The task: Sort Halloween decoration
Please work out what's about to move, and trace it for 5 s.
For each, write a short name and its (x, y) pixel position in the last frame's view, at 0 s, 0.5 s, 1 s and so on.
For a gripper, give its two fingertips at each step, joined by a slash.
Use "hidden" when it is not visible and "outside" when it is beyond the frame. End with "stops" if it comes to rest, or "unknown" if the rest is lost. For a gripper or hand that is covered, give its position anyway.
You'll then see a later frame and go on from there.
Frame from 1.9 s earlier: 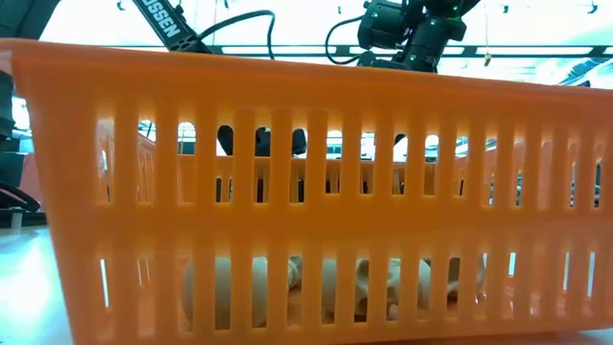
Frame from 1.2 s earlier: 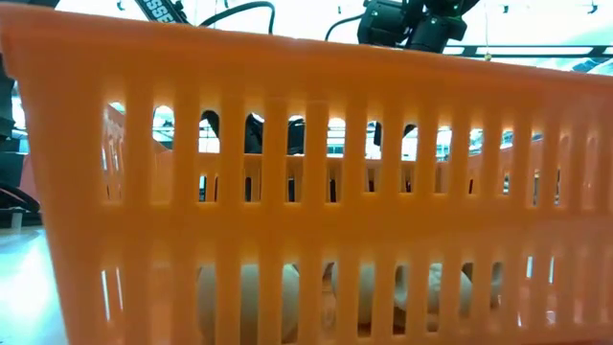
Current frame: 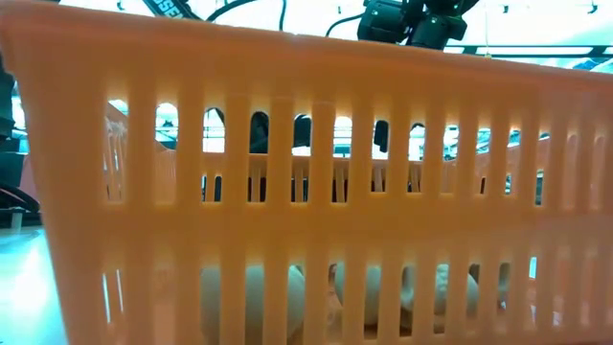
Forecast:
robot's left gripper: (301, 226)/(301, 226) (290, 213)/(289, 213) (298, 164)/(297, 160) (303, 185)/(300, 176) (270, 198)/(269, 195) (283, 207)/(282, 205) (270, 228)/(270, 226) (266, 235)/(267, 235) (272, 216)/(272, 216) (307, 115)/(307, 114) (308, 81)/(307, 79)

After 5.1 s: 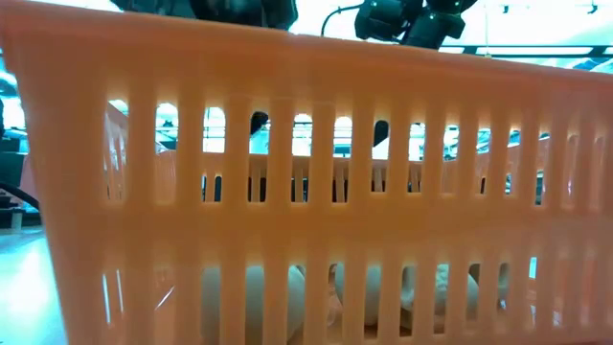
robot's left gripper: (310, 99)/(310, 97) (304, 191)/(303, 178) (305, 161)/(304, 137) (312, 135)/(318, 121) (304, 153)/(313, 142) (305, 152)/(314, 141) (305, 152)/(314, 142) (304, 153)/(313, 142) (304, 153)/(313, 143) (300, 152)/(309, 141) (248, 156)/(251, 147)
robot's right gripper: (364, 137)/(371, 145) (369, 134)/(375, 143) (371, 165)/(367, 170) (376, 193)/(369, 195) (352, 205)/(347, 209) (342, 211)/(335, 213) (336, 221)/(329, 220) (338, 229)/(334, 228) (348, 225)/(345, 225) (353, 142)/(350, 146) (316, 136)/(314, 141)

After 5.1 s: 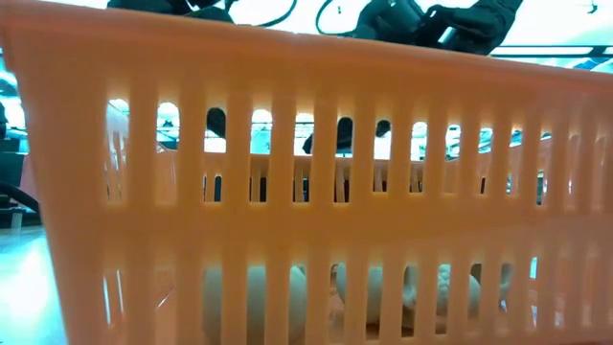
robot's left gripper: (246, 153)/(249, 144) (235, 158)/(238, 151) (253, 152)/(257, 147) (245, 162)/(248, 159) (188, 181)/(182, 177) (188, 181)/(179, 179) (234, 194)/(226, 198) (237, 174)/(233, 174) (213, 133)/(213, 129) (178, 122)/(182, 115) (161, 122)/(164, 113)
robot's right gripper: (309, 141)/(307, 146) (313, 156)/(311, 163) (335, 146)/(334, 156) (393, 205)/(393, 207) (335, 190)/(337, 196) (387, 183)/(387, 188) (401, 117)/(403, 122) (414, 92)/(417, 100) (440, 78)/(442, 88) (472, 64)/(475, 76) (488, 72)/(491, 84)

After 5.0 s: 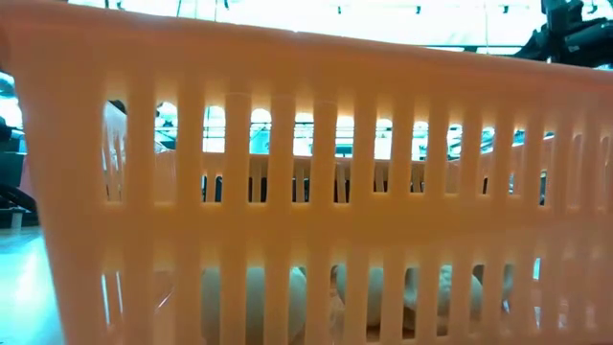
robot's left gripper: (161, 122)/(164, 113) (171, 119)/(173, 107) (172, 122)/(173, 111) (173, 125)/(174, 125) stops
robot's right gripper: (488, 72)/(491, 84) (463, 91)/(464, 104) (461, 114)/(464, 126) (461, 120)/(463, 122) stops

